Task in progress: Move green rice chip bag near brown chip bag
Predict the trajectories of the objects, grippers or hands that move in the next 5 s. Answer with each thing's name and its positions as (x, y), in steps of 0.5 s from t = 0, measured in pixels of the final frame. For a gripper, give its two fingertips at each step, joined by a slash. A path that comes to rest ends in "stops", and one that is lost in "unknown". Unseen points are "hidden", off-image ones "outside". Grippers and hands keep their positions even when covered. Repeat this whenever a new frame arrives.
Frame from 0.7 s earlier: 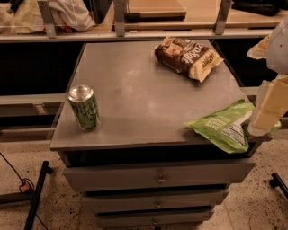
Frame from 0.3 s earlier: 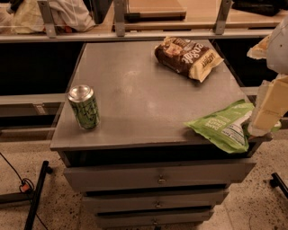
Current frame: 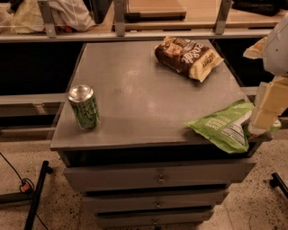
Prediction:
green rice chip bag: (232, 126) (232, 126) (232, 126) (232, 126) (231, 126) (232, 121) (234, 116) (221, 95) (205, 71) (195, 59) (202, 73)
robot gripper: (244, 54)/(251, 131) (241, 64)/(261, 134) (242, 77)/(266, 137) (246, 92)/(266, 134) (250, 111)/(256, 124) (249, 105)/(253, 114) (248, 100)/(251, 105) (233, 78)/(235, 83) (217, 56)/(220, 61) (206, 45)/(208, 50) (205, 38)/(204, 52)

